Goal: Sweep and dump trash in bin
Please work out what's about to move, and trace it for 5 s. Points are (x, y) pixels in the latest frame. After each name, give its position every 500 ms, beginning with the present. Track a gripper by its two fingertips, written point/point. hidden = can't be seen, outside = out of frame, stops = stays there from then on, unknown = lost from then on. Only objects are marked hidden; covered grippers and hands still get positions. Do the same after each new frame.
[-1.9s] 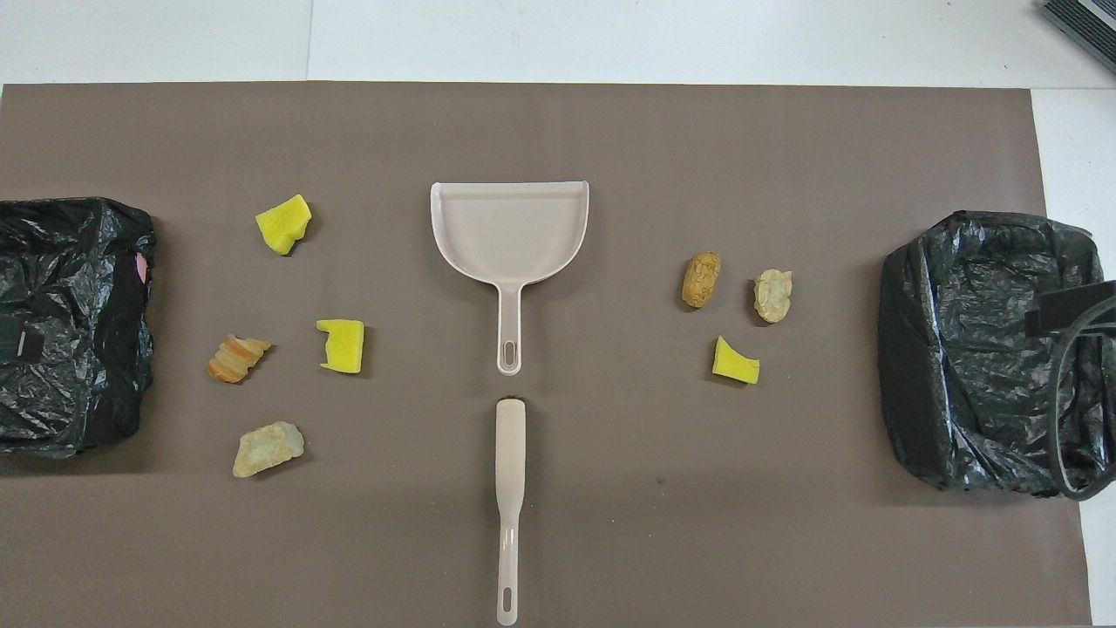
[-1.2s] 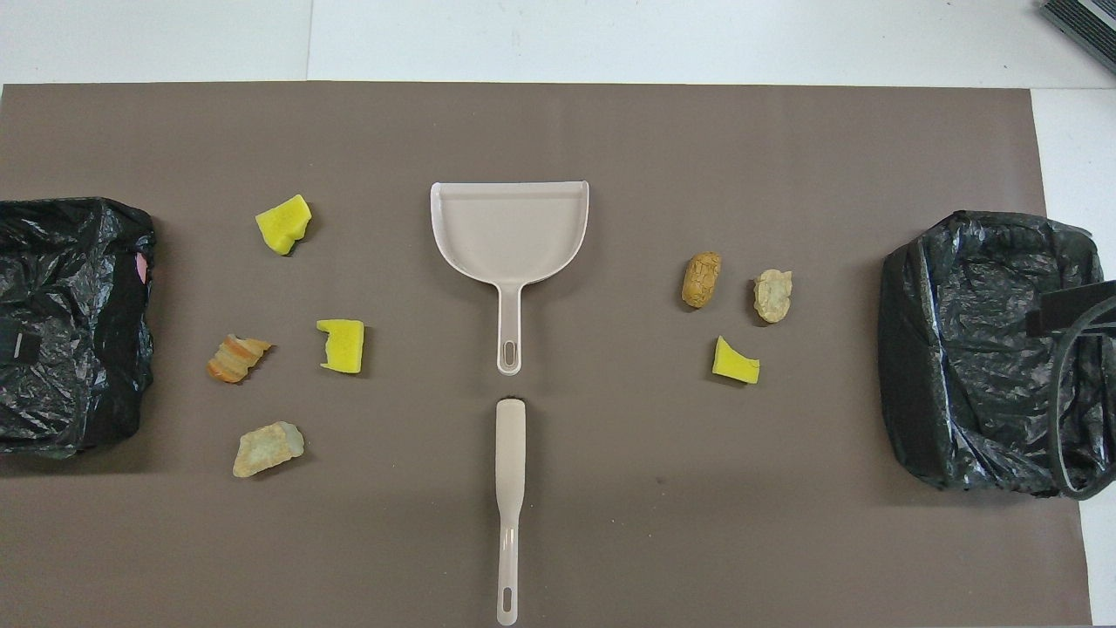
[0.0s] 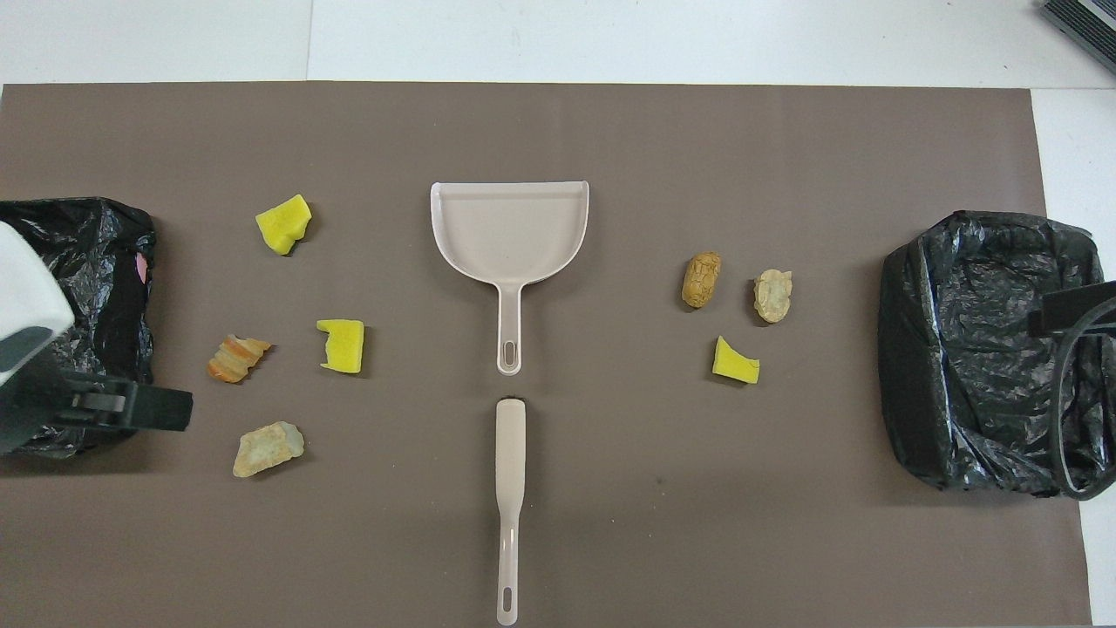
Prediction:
robot's left gripper: (184, 413)/(72, 402) (355, 464)/(263, 454) (456, 503)/(375, 490) (446, 481)/(365, 469) (276, 366)/(174, 359) (228, 336)/(115, 325) (369, 412)/(277, 398) (488, 497)/(412, 482) (530, 557)/(464, 541) (530, 565)/(476, 551) (509, 564)/(490, 560)
robot's right gripper: outside/(1037, 322) outside/(1037, 322) outside/(1032, 323) outside/(1029, 326) outside/(1028, 327) outside/(1028, 328) outside/(1028, 328) outside/(1028, 328) (1105, 335)/(998, 333) stops

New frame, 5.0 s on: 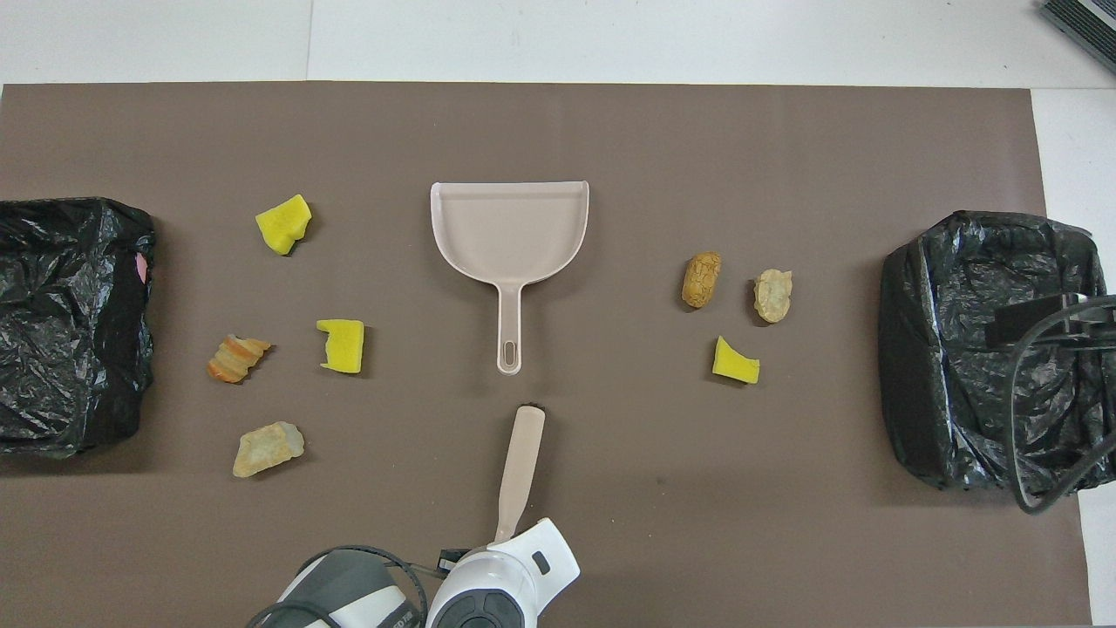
beige dustpan: (509, 241) (509, 241) (509, 241) (509, 241) (509, 241) (510, 241) (512, 238) (518, 251) (540, 311) (525, 362) (513, 385)
beige hand brush: (511, 508) (434, 478) (382, 423) (241, 233) (224, 192) (225, 191) (247, 251) (266, 326) (206, 351) (186, 383) (210, 396)
yellow sponge chunk: (284, 223) (284, 223) (284, 223) (284, 223) (284, 223) (284, 223) (301, 264) (331, 334) stops
notched yellow sponge piece: (344, 345) (344, 345) (344, 345) (344, 345) (344, 345) (344, 345) (344, 345) (369, 365) stops
robot's left gripper: (510, 563)/(491, 559) (436, 531)/(415, 531) (280, 405)/(259, 402) (220, 287)/(201, 279) (193, 231)/(173, 222) (181, 237)/(164, 227) (202, 284)/(189, 271) (235, 378)/(223, 365) (172, 412)/(151, 405) (183, 461)/(160, 467) (230, 453)/(209, 457)
robot's right gripper: (1101, 336)/(994, 334) (988, 299)/(890, 296) (778, 254)/(699, 245) (600, 287)/(533, 276) (543, 319)/(478, 315) (528, 329)/(486, 327) (520, 326)/(499, 325) (552, 332)/(530, 338) (622, 375)/(607, 392) (623, 394)/(618, 416) (608, 407)/(604, 429)

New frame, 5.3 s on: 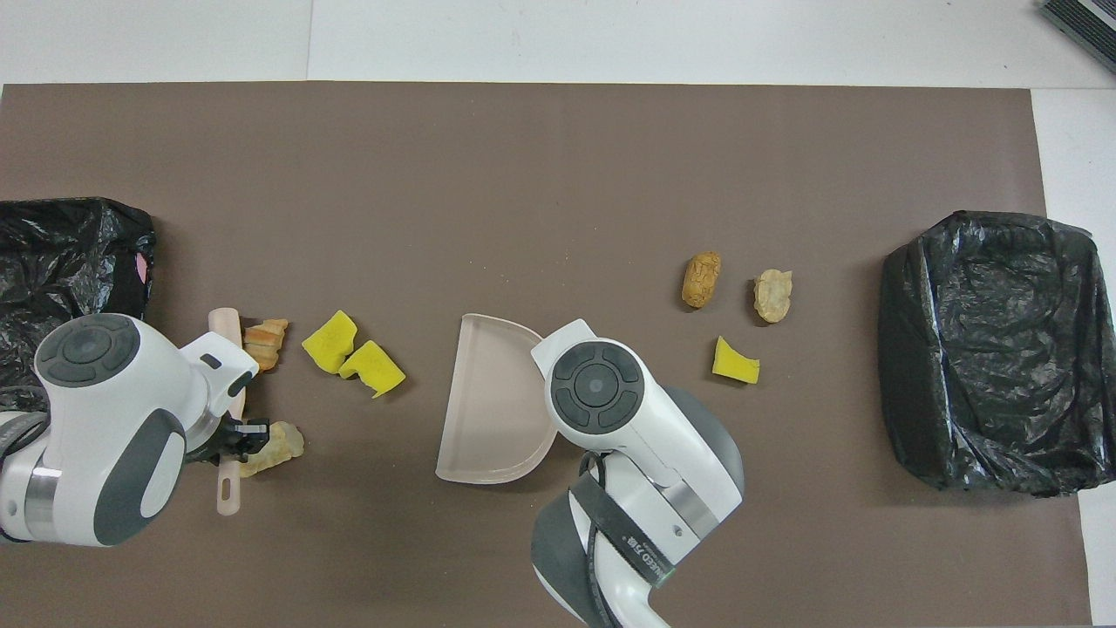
beige dustpan: (506, 401) (516, 401) (512, 407) (507, 421) (508, 430) (513, 428) (519, 426) (520, 426) (526, 417) (537, 396) (545, 383)
beige hand brush: (227, 405) (397, 436) (350, 479) (239, 515) (220, 507) (305, 470) (395, 460) (439, 485) (452, 500) (427, 504) (413, 506)
yellow sponge chunk: (330, 340) (490, 384) (524, 403) (522, 414) (525, 421) (530, 419) (537, 424) (544, 438) (551, 441) (558, 429) (564, 418)
notched yellow sponge piece: (373, 368) (485, 427) (507, 444) (510, 458) (513, 467) (516, 463) (519, 463) (520, 468) (521, 465) (521, 451) (524, 439)
orange striped pastry piece: (263, 344) (456, 368) (491, 384) (485, 400) (485, 412) (490, 408) (506, 406) (531, 413) (550, 409) (564, 391) (575, 378)
pale angular bread chunk: (267, 448) (267, 448) (267, 448) (267, 448) (281, 441) (349, 410) (436, 389) (487, 406) (518, 407) (526, 388) (533, 374)
robot's left gripper: (292, 460)/(272, 459) (407, 501)/(389, 496) (379, 538)/(357, 537) (241, 572)/(218, 583) (245, 559)/(224, 569) (331, 512)/(312, 515) (436, 512)/(417, 511) (469, 536)/(450, 533) (445, 562)/(425, 559) (426, 569)/(405, 571) (457, 585)/(436, 588)
robot's right gripper: (612, 416)/(605, 437) (616, 422)/(609, 443) (616, 422)/(609, 443) (611, 423)/(609, 445) (614, 422)/(613, 445) (620, 423)/(618, 445) (625, 425)/(622, 447) (626, 425)/(622, 447) (626, 425)/(622, 447) (635, 415)/(631, 437) (696, 374)/(688, 396)

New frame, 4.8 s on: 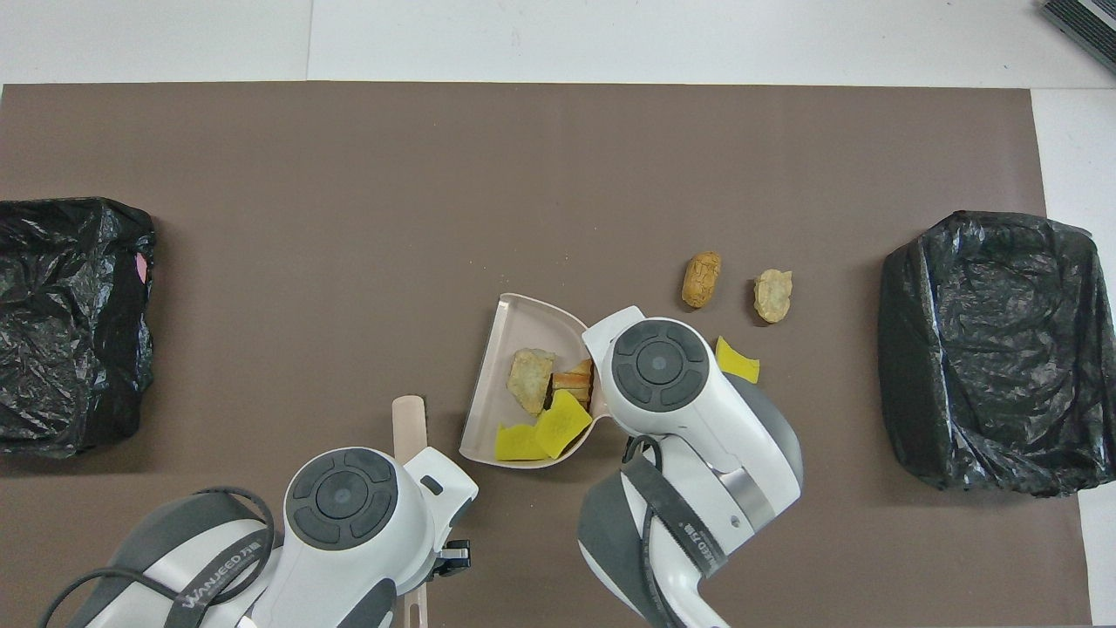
beige dustpan: (542, 386) (645, 348) (877, 269) (1068, 286) (1114, 306) (1114, 325) (1114, 331) (1114, 321) (1114, 299) (921, 235) (715, 231)
beige hand brush: (413, 506) (446, 526) (521, 572) (530, 581) (537, 581) stops
yellow sponge chunk: (561, 422) (665, 387) (897, 318) (1095, 333) (1114, 353) (1096, 378) (1052, 380) (1053, 388) (1053, 403) hidden (1053, 401)
notched yellow sponge piece: (521, 443) (616, 404) (829, 326) (1026, 342) (1095, 365) (1063, 389) (1014, 400) stops
orange striped pastry piece: (572, 382) (673, 347) (901, 279) (1097, 293) hidden hidden (959, 304) stops
pale angular bread chunk: (530, 379) (630, 339) (856, 260) (1049, 274) (1114, 304) (1073, 317) (1017, 327) (1010, 341) (1008, 343) hidden (1008, 344)
robot's left gripper: (431, 572)/(409, 575) (497, 617)/(476, 618) outside outside outside (546, 537)/(476, 550) (436, 366)/(348, 371) (218, 308)/(101, 301) (193, 273)/(79, 262) (138, 296)/(20, 293) (117, 300)/(2, 302)
robot's right gripper: (662, 392)/(655, 414) (785, 350)/(775, 374) (1017, 329)/(1005, 351) outside outside outside outside outside outside (1066, 310)/(1043, 334) (756, 327)/(730, 335)

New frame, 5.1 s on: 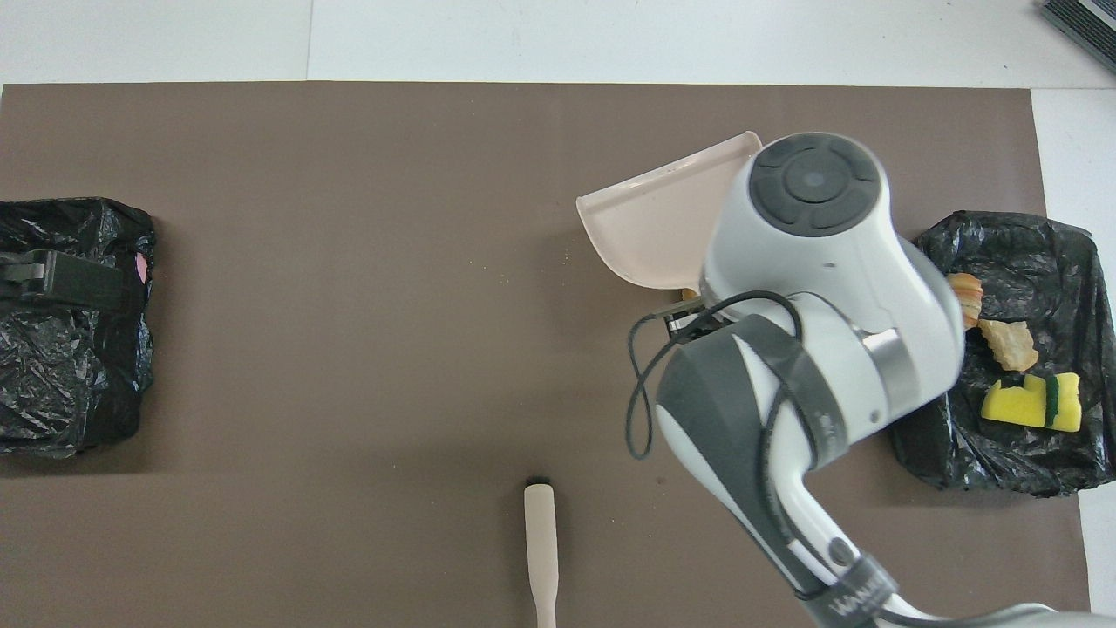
beige dustpan: (692, 232) (641, 232) (523, 253) (520, 262) (520, 263) (520, 263) (520, 263) (520, 263) (520, 263) (525, 263) (515, 270)
beige hand brush: (542, 579) (542, 579) (542, 579) (542, 579) (542, 579) (542, 579) hidden hidden (542, 579) (541, 579) (586, 578)
robot's left gripper: (116, 300)/(0, 302) (99, 301)/outside (102, 302)/outside (102, 302)/outside (117, 293)/(4, 289) (298, 263)/(203, 248) (445, 291)/(367, 277) (534, 332)/(466, 323) (552, 343)/(488, 338) (543, 344)/(505, 341) (511, 350)/(490, 345)
robot's right gripper: (730, 328)/(704, 334) (538, 346)/(515, 344) (530, 346)/(508, 346) (542, 351)/(509, 353) (597, 382)/(523, 390) (589, 515)/(510, 528) (579, 618)/(505, 626) outside outside outside outside

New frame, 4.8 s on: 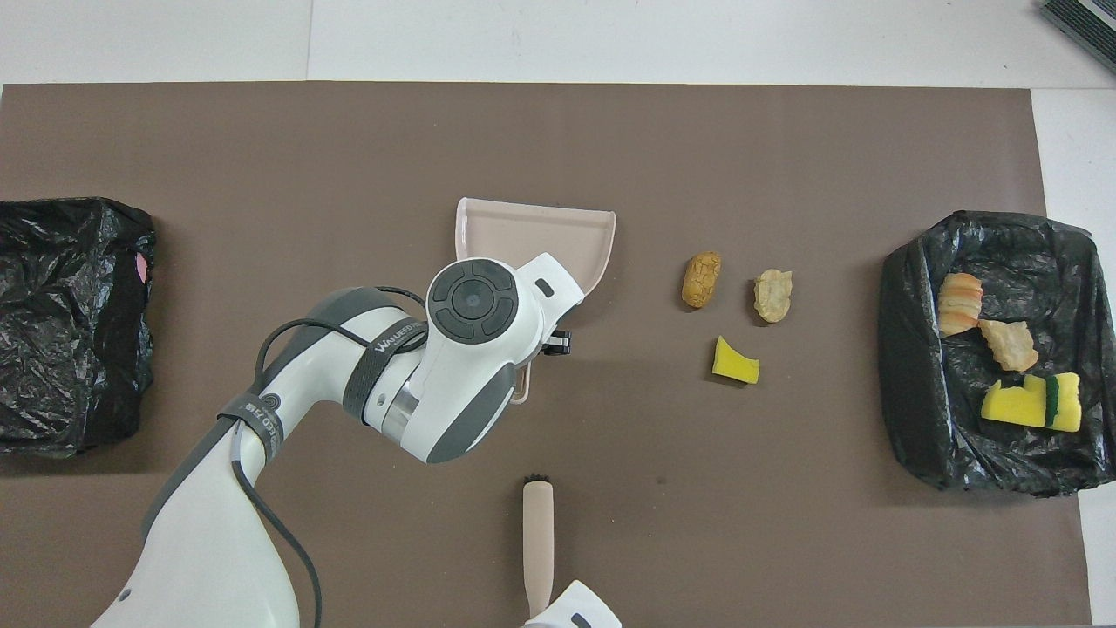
beige dustpan: (532, 262) (495, 279) (486, 318) (486, 330) (503, 345) (516, 357) (522, 363) (523, 371) (521, 377) stops
beige hand brush: (539, 579) (642, 575) (745, 475) (773, 399) (769, 351) (742, 324) (657, 346) (643, 355) (760, 361) (767, 391) (748, 399)
golden brown nugget: (701, 279) (701, 279) (701, 279) (701, 279) (701, 279) (686, 284) (617, 301) (537, 318) (539, 324) stops
pale oval food piece: (772, 295) (772, 295) (772, 295) (772, 295) hidden hidden hidden (545, 377) (549, 385) stops
yellow sponge wedge: (734, 363) (734, 363) (734, 363) (734, 363) (734, 363) (734, 363) hidden hidden (727, 366) (718, 369) (708, 373)
robot's left gripper: (532, 345)/(509, 343) (451, 354)/(432, 341) (400, 359)/(391, 338) (404, 372)/(396, 351) (413, 384)/(406, 362) (428, 395)/(422, 373) (428, 400)/(423, 378) (427, 404)/(422, 381) (426, 410)/(422, 388) stops
robot's right gripper: outside outside (787, 555)/(764, 560) (833, 363)/(813, 371) (828, 345)/(809, 351) (732, 381)/(714, 384) (632, 421)/(616, 424) (657, 421)/(640, 422) (802, 427)/(783, 431) (799, 446)/(781, 451) (656, 478)/(639, 482)

